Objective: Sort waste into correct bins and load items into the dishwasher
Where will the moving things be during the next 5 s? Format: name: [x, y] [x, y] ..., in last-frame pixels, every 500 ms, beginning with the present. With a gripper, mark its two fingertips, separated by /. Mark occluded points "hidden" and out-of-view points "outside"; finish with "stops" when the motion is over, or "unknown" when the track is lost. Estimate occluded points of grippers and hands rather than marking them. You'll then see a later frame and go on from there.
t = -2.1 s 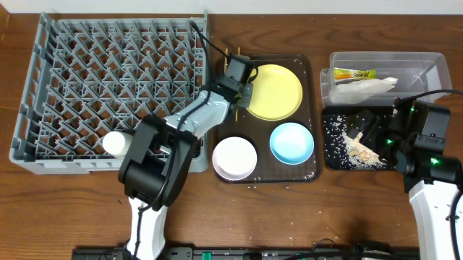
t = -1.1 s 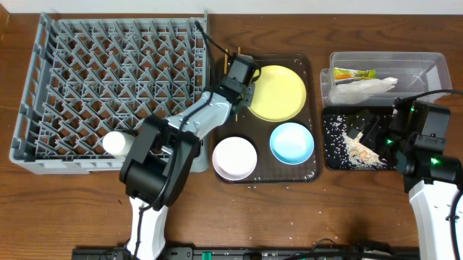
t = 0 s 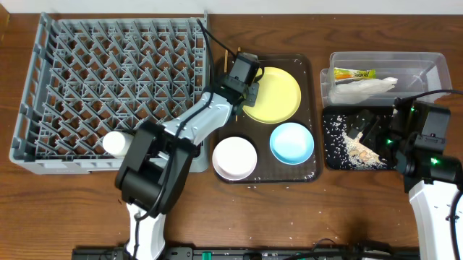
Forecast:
yellow plate: [271, 95] [271, 95] [274, 96] [278, 96] stops
wooden chopstick: [238, 84] [238, 84] [238, 84] [238, 84] [239, 84] [242, 84] [240, 79] [209, 76] [198, 84] [193, 92] [193, 93]
robot's left gripper: [241, 84]/[242, 84] [233, 85]/[234, 85] [236, 89]/[237, 89] [234, 89]/[245, 91] [235, 86]/[242, 88] [237, 91]/[239, 91] [236, 88]/[237, 88] [204, 84]/[205, 84] [192, 89]/[193, 89] [192, 95]/[195, 95] [192, 78]/[200, 78]

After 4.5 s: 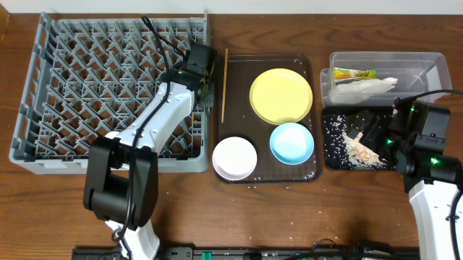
wooden chopstick: [224, 85] [224, 85] [224, 85] [224, 85] [225, 85] [232, 87] [232, 78] [192, 86] [200, 93] stops
robot's left gripper: [192, 95]/[195, 95] [192, 78]/[200, 78] [228, 81]/[236, 83] [226, 83]/[233, 85] [223, 85]/[230, 87] [230, 87]/[231, 88] [229, 79]/[230, 79] [186, 81]/[188, 81] [191, 88]/[193, 88] [188, 86]/[197, 85] [202, 86]/[223, 87]

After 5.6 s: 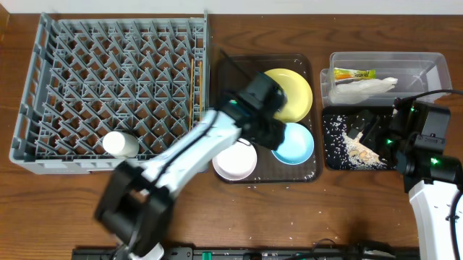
light blue bowl: [292, 143] [292, 143] [291, 143] [264, 132] [199, 107] [133, 82] [137, 82] [141, 82] [146, 83] [157, 91] [167, 98]
robot's left gripper: [264, 134]/[283, 141] [268, 135]/[280, 140] [274, 138]/[276, 138] [260, 109]/[261, 109] [144, 74]/[146, 74] [116, 75]/[117, 75] [117, 75]/[118, 76] [129, 73]/[130, 74] [131, 76]/[132, 76] [152, 79]/[158, 82] [194, 87]/[207, 92]

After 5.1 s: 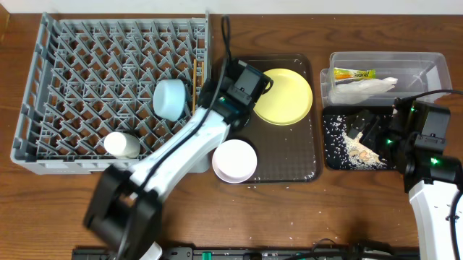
pale pink bowl: [234, 161] [234, 161] [239, 159] [258, 154] [266, 154] [264, 156] [261, 156] [256, 152] [257, 151] [260, 145] [264, 140]
robot's left gripper: [204, 86]/[219, 92] [224, 117]/[227, 118] [243, 156]/[244, 157] [280, 157]/[282, 157] [238, 136]/[258, 141] [244, 148]/[249, 151] [243, 146]/[244, 146] [192, 98]/[194, 98] [237, 128]/[249, 133] [247, 142]/[248, 143] [252, 143]/[254, 143]

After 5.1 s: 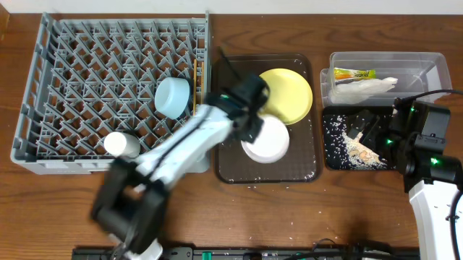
pale pink bowl: [265, 139] [203, 120] [141, 102] [92, 87] [96, 86] [101, 85] [97, 85] [98, 86] [107, 89] [116, 91] [125, 94]
robot's left gripper: [247, 130]/[248, 130] [141, 75]/[143, 75] [79, 78]/[80, 78] [76, 83]/[77, 83] [81, 83]/[82, 83] [89, 79]/[92, 80] [83, 78]/[84, 79] [85, 83]/[86, 83] [95, 82]/[99, 83] [107, 82]/[121, 86] [142, 80]/[147, 81]

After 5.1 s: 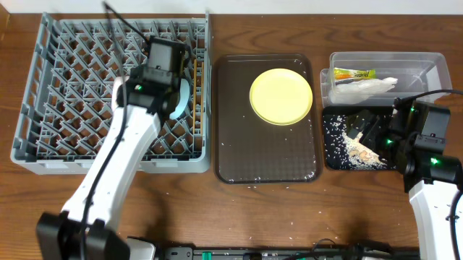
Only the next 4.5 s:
pale pink bowl: [127, 95] hidden hidden hidden hidden [122, 96] [134, 97] [137, 97] stops
robot's left gripper: [149, 79]/[151, 80] [158, 85]/[159, 85] [174, 90]/[175, 90] [179, 96]/[181, 96] [182, 97]/[184, 97] [112, 92]/[113, 92] [111, 102]/[112, 101] [129, 96]/[130, 96] [144, 96]/[145, 96] [130, 91]/[131, 91]

